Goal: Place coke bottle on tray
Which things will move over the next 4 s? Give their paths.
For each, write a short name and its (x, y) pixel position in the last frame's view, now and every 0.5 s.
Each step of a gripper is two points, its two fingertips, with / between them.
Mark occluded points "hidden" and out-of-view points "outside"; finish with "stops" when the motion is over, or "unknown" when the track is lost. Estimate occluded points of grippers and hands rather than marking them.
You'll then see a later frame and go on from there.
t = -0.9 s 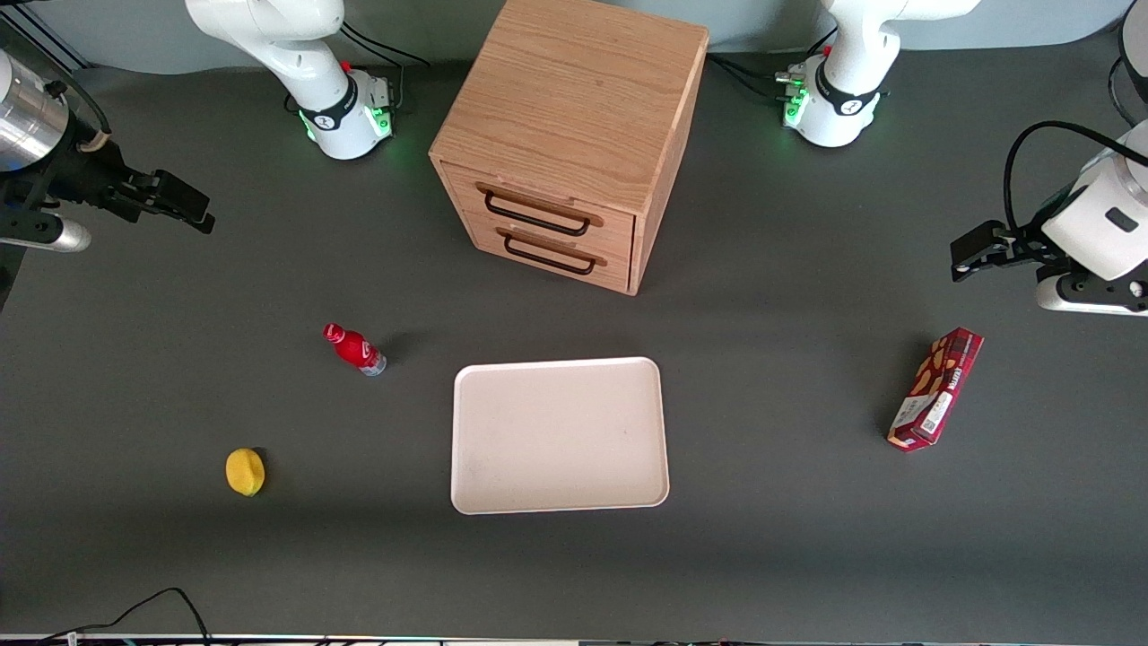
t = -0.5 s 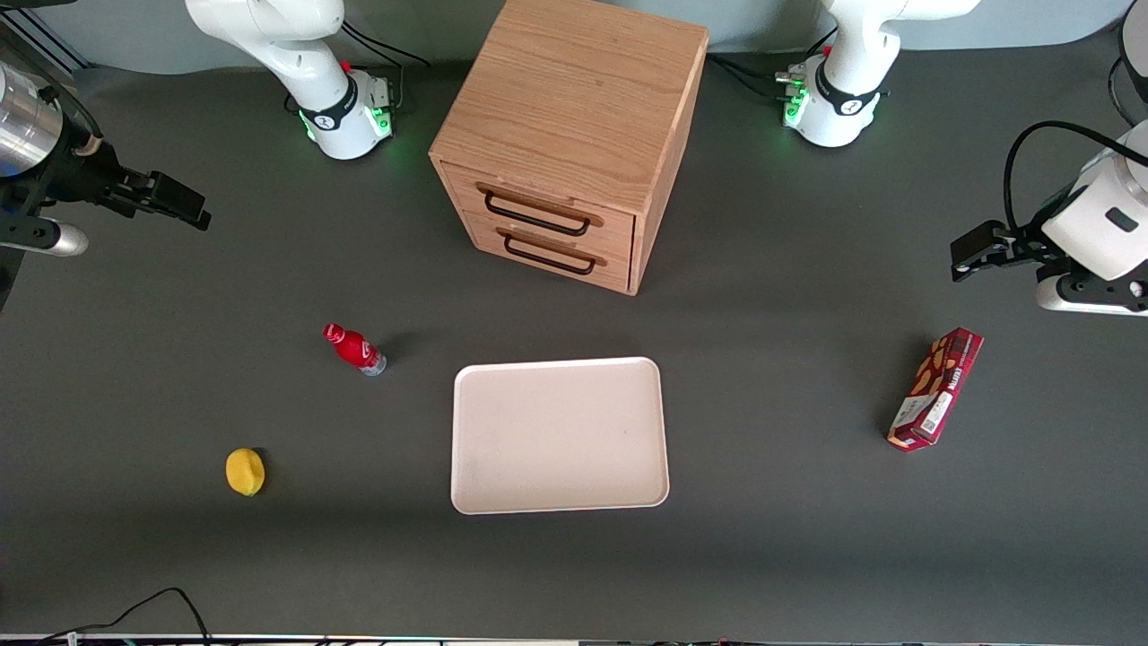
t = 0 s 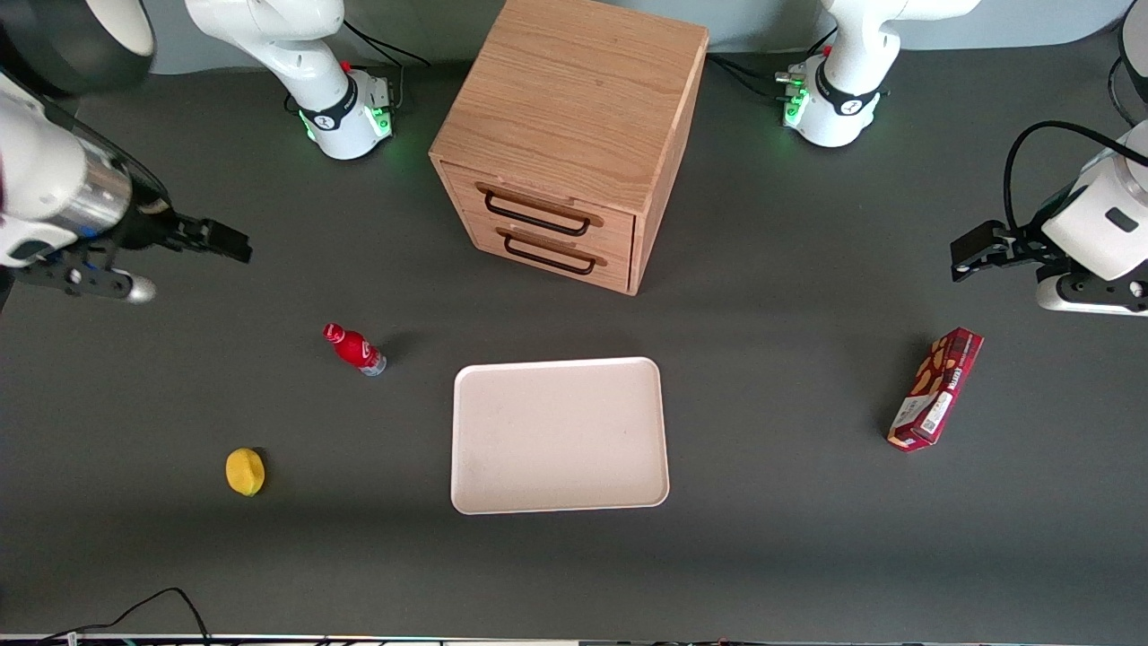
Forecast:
red coke bottle: (357, 350) (357, 350) (357, 350) (353, 348) (332, 340) (310, 344) (405, 419) (462, 467) (468, 474)
gripper: (187, 246)/(249, 256) (281, 312)/(332, 320) (310, 336)/(355, 344) (332, 336)/(350, 340) (305, 324)/(323, 327) (256, 310)/(277, 315) (391, 406)/(409, 417) (447, 451)/(461, 464) (429, 445)/(463, 474)

